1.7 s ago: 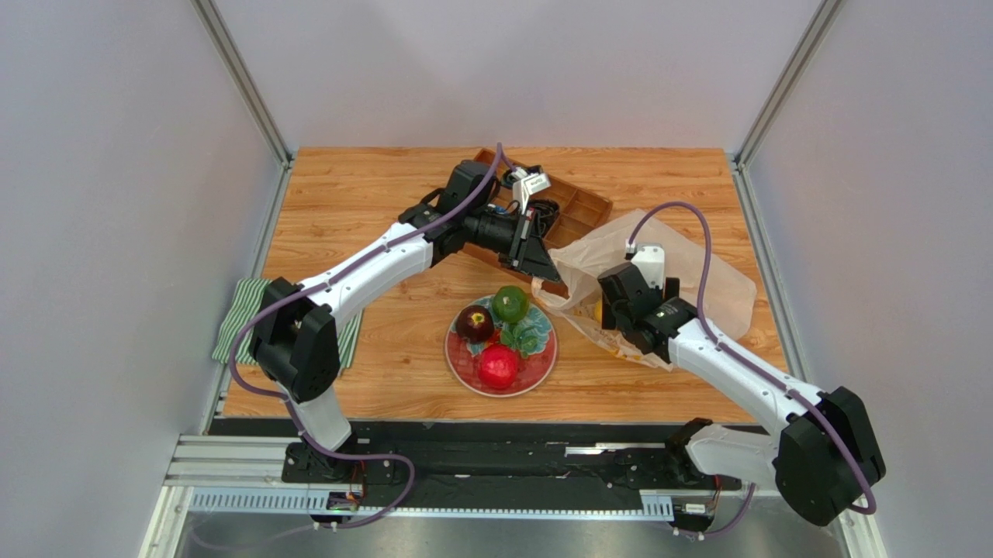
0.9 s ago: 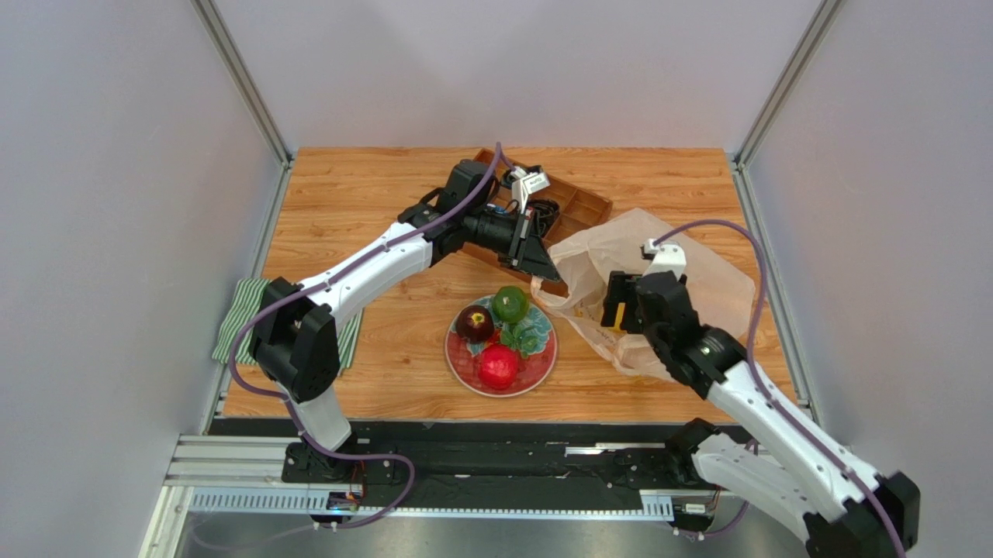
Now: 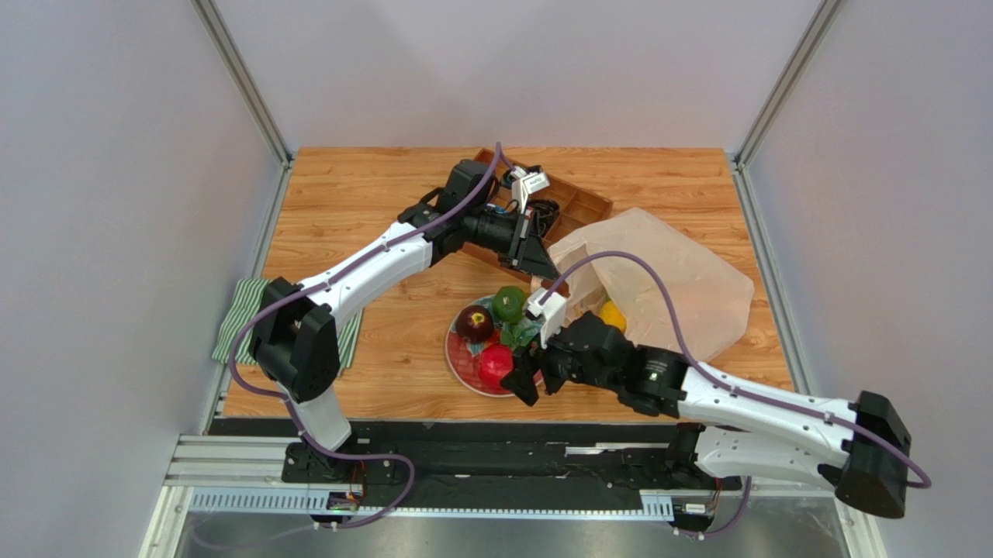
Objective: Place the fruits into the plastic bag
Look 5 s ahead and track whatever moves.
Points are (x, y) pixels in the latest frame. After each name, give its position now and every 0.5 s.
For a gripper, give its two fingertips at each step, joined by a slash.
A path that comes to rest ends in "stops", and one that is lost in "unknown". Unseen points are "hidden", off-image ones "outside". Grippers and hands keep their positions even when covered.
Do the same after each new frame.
bright red apple: (498, 366) (498, 366) (498, 366) (498, 366) (500, 364) (528, 333) (577, 308) hidden hidden hidden hidden
robot's right gripper: (501, 381)/(525, 355) (484, 364)/(521, 351) (483, 365)/(521, 355) (485, 371)/(518, 363) (488, 368)/(516, 360) (510, 351)/(536, 337) (567, 312)/(595, 307) (578, 320)/(608, 320) (589, 309)/(621, 310) (631, 300)/(662, 306) (618, 305)/(660, 312)

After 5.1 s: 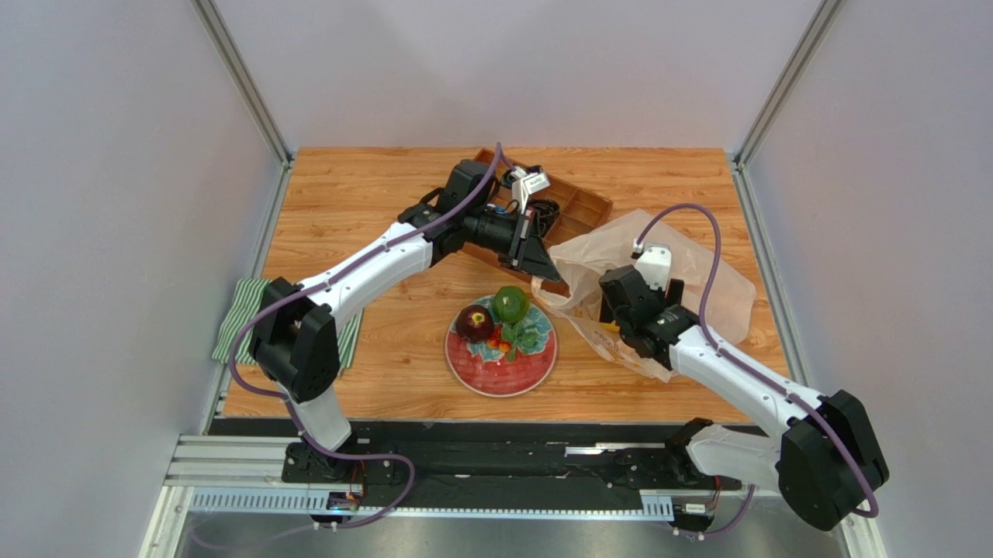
small red berries with green leaves: (509, 339) (509, 339) (509, 339) (509, 339) (509, 339) (509, 339) (509, 339) (513, 343) (542, 329) (567, 309) hidden
robot's right gripper: (618, 305)/(660, 312) (616, 292)/(657, 299) (574, 307)/(596, 299) (524, 346)/(545, 336) (519, 355)/(540, 349) (514, 353)/(532, 349) (515, 348)/(519, 347) (523, 347)/(523, 347) (536, 329)/(536, 329) (585, 301)/(585, 301) (587, 299)/(587, 299)

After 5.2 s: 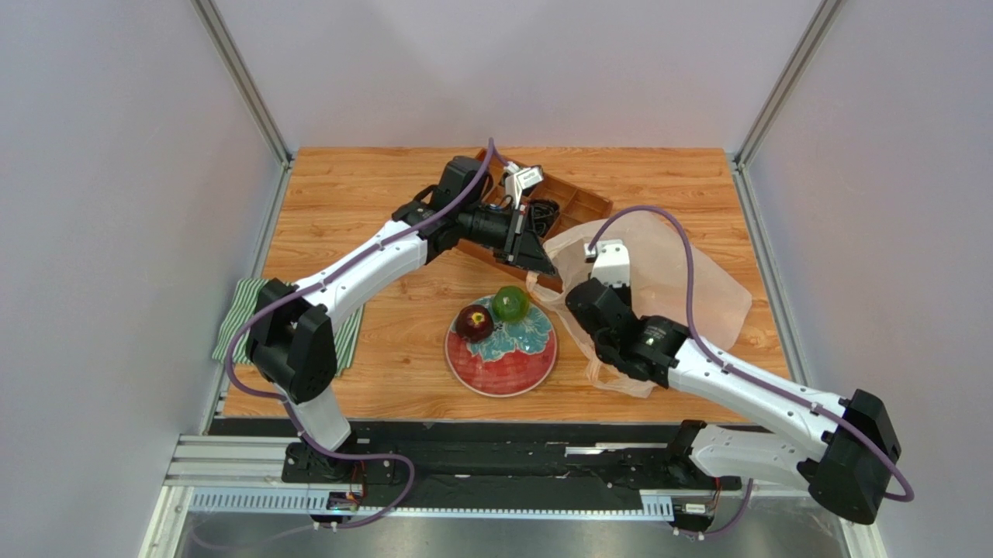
robot's right gripper: (605, 295)/(605, 295) (627, 297)/(627, 297) (607, 300)/(634, 298) (592, 297)/(623, 294) (504, 335)/(528, 318) (447, 340)/(478, 316) (459, 333)/(491, 312) (463, 330)/(494, 309) (465, 334)/(493, 314) (467, 332)/(488, 316) (485, 345)/(503, 323)

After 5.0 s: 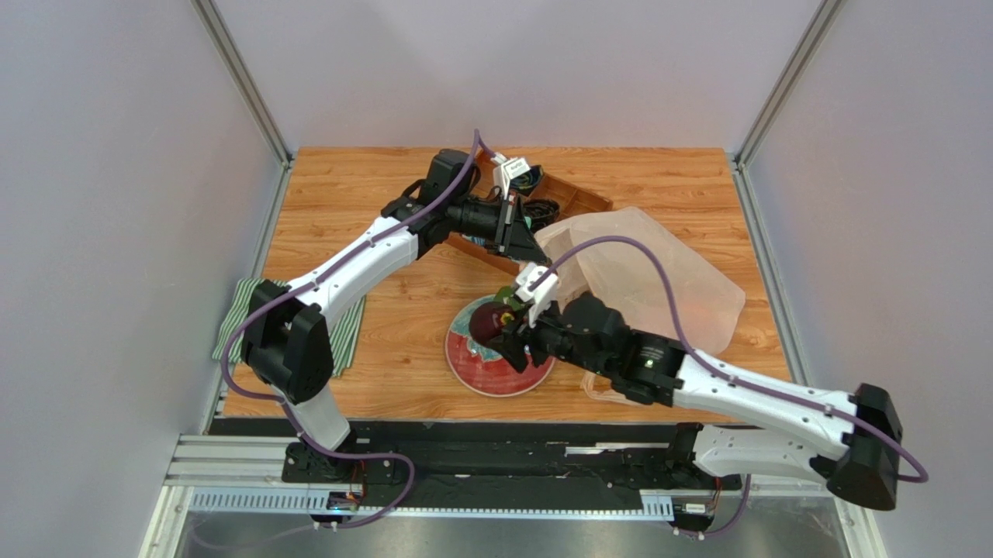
dark maroon apple: (489, 322) (556, 299) hidden hidden hidden hidden hidden hidden hidden hidden hidden
robot's right gripper: (490, 341)/(509, 318) (552, 310)/(576, 298) (563, 311)/(590, 302) (572, 297)/(599, 293) (631, 282)/(659, 284) (623, 286)/(659, 288) (612, 277)/(652, 279) (555, 295)/(582, 281) (493, 344)/(516, 322) (498, 322)/(532, 304) (492, 309)/(528, 293)

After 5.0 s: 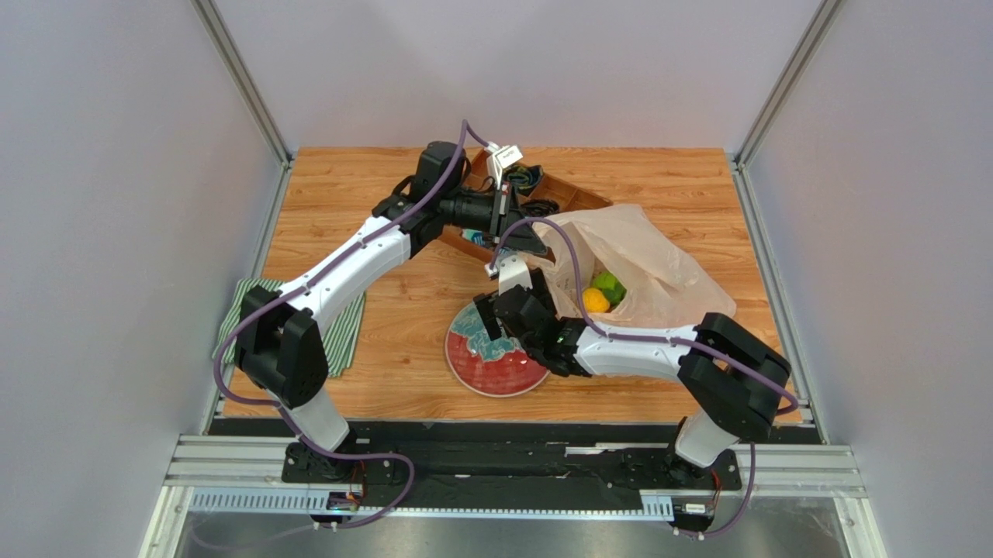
robot's right gripper: (492, 310)/(529, 294) (487, 304)/(523, 290) (491, 307)/(525, 294) (499, 316)/(524, 304) (486, 329)/(510, 308) (548, 303)/(577, 290) (546, 290)/(575, 282) (582, 277)/(611, 275) (576, 270)/(619, 268) (558, 283)/(598, 274) (536, 357)/(569, 331)

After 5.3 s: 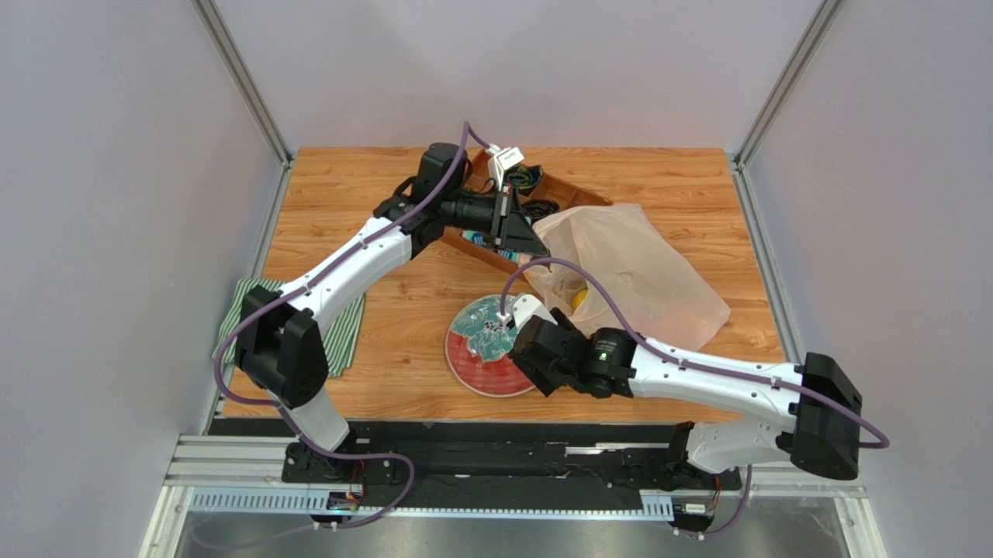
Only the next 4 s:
translucent plastic bag with banana print: (627, 284) (630, 284) (628, 278) (624, 321) (650, 291) (656, 273) (652, 274) (656, 267) (659, 265)
yellow lemon: (582, 299) (582, 299) hidden hidden hidden (627, 273) stops
light green fruit: hidden (596, 285) (572, 308) (566, 366) (601, 349) (615, 332) stops
robot's left gripper: (548, 252)/(548, 252) (546, 255)/(546, 255) (599, 188)/(599, 188) (611, 232)/(611, 232) (628, 204)/(628, 204) (624, 214)/(627, 216) (593, 203)/(618, 219) (517, 165)/(547, 181) (374, 204)/(415, 210)
robot's right gripper: (541, 371)/(565, 347) (572, 339)/(573, 339) (706, 187)/(706, 187) (722, 237)/(723, 237) (787, 201)/(787, 202) (757, 215)/(760, 216) (718, 208)/(774, 218) (675, 217)/(731, 215) (689, 243)/(743, 247)

